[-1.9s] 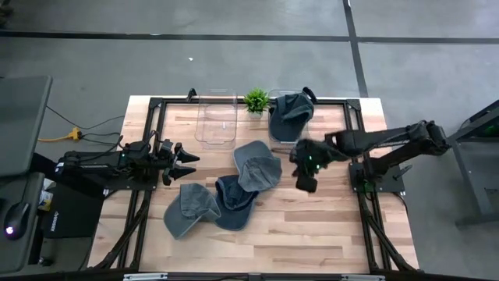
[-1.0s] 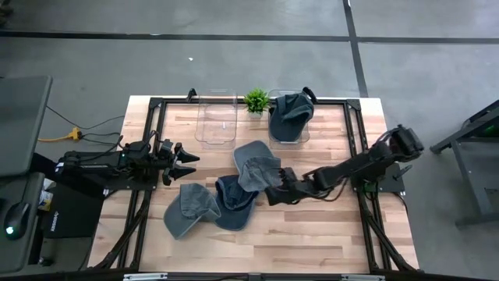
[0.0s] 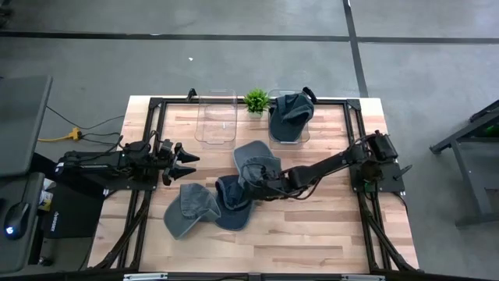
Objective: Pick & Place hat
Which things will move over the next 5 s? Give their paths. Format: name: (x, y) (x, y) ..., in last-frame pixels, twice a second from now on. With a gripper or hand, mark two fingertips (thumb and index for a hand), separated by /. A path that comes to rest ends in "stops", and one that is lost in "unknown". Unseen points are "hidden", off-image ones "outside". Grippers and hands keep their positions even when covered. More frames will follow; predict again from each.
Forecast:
navy blue cap: (235, 202) (235, 202) (235, 202) (235, 202) (235, 204) (235, 206) (235, 209) (241, 221) (238, 211) (234, 202) (231, 192)
gray cap: (191, 210) (191, 210) (191, 210) (191, 210) (191, 210) (192, 212) (193, 214) (195, 222) stops
robot's right gripper: (248, 195)/(260, 196) (243, 199)/(255, 200) (246, 200)/(256, 201) (248, 199)/(253, 200) (250, 200)/(251, 200) (250, 202)/(251, 202) (251, 203)/(251, 203) (254, 211)/(255, 211) (253, 206)/(254, 205) (250, 195)/(250, 195) (248, 188)/(248, 187)

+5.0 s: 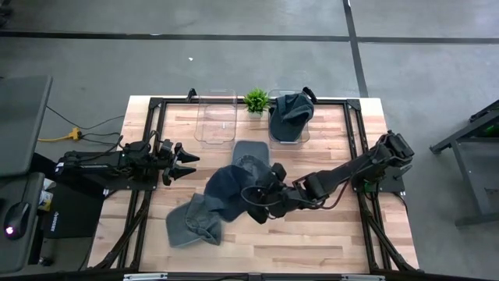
navy blue cap: (231, 192) (253, 171) (278, 157) (296, 148) (294, 130) (291, 112) (290, 108) (291, 111) (292, 113) stops
robot's right gripper: (248, 188)/(248, 187) (271, 168)/(271, 167) (292, 155)/(293, 155) (310, 145)/(310, 144) (310, 129)/(310, 129) (305, 107)/(305, 107) (302, 106)/(302, 106) (310, 109)/(311, 109) (310, 111)/(310, 111) (307, 115)/(308, 115) (305, 116)/(306, 116)

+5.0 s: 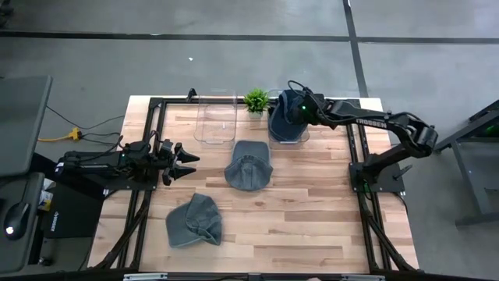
human hand: outside outside outside outside outside outside (323, 279)/(334, 278) (306, 279)/(318, 274) (290, 279)/(302, 270) (284, 279)/(296, 270) (294, 279)/(306, 274)
robot's right gripper: (305, 116)/(306, 116) (301, 114)/(302, 113) (299, 117)/(302, 114) (299, 119)/(306, 112) (305, 121)/(312, 114) (307, 112)/(311, 107) (294, 106)/(294, 106) (288, 106)/(288, 106) (287, 114)/(287, 114) (285, 122)/(285, 122) (286, 116)/(286, 116)

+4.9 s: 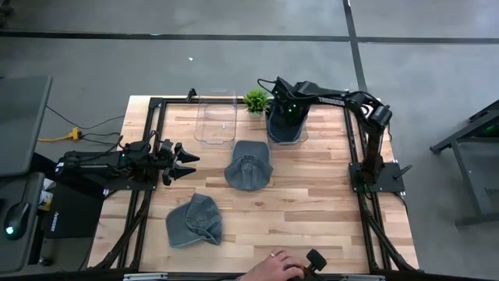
human hand: (292, 279)/(303, 274) (309, 279)/(323, 278) outside outside outside outside outside outside outside outside outside
robot's right gripper: (286, 117)/(286, 117) (287, 109)/(287, 109) (290, 118)/(290, 118) (305, 149)/(305, 149) (299, 168)/(299, 168) (286, 172)/(286, 172) (274, 179)/(275, 177) (263, 181)/(272, 175) (266, 178)/(275, 174) (259, 178)/(269, 174) (252, 179)/(261, 174)

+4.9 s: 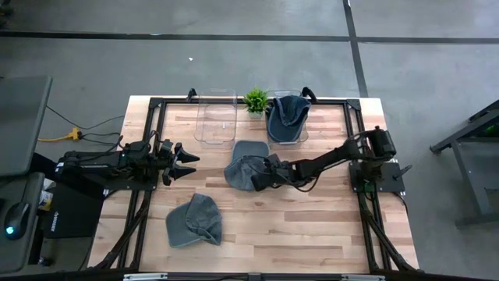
gray cap: (249, 165) (248, 167) (247, 172) (252, 176) (264, 172) (272, 168) (268, 168) (266, 168) (264, 166) (260, 165) (253, 165)
robot's right gripper: (253, 178)/(263, 174) (254, 181)/(261, 178) (257, 186)/(257, 186) (266, 191)/(266, 191) (282, 180)/(282, 180) (288, 164)/(288, 164) (282, 156)/(282, 156) (280, 155)/(280, 155) (280, 154)/(280, 154) (277, 154)/(277, 154) (271, 154)/(271, 154)

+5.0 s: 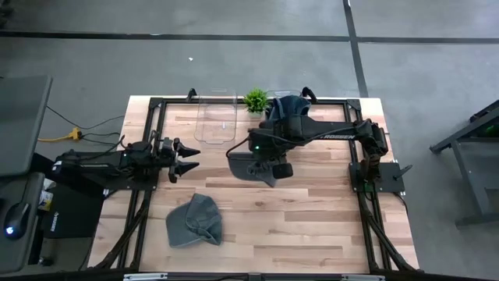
gray cap: (253, 165) (248, 164) (244, 164) (243, 164) (243, 165) (243, 167) (243, 168) (245, 159) (247, 148) (247, 132) (239, 107)
robot's left gripper: (200, 153)/(199, 164) (209, 150)/(209, 162) (226, 154)/(226, 166) (237, 158)/(236, 169) (236, 163)/(236, 164) (236, 163)/(236, 163) (236, 163)/(236, 163) (236, 163)/(236, 163) (237, 159)/(237, 159) (235, 134)/(235, 134) (226, 111)/(226, 111)
robot's right gripper: (271, 154)/(271, 154) (261, 153)/(261, 153) (261, 151)/(261, 151) (259, 151)/(259, 151) (258, 151)/(258, 151) (258, 151)/(258, 151) (259, 150)/(259, 146) (261, 152)/(260, 140) (277, 142)/(278, 129) (289, 130)/(294, 119) (269, 122)/(277, 117)

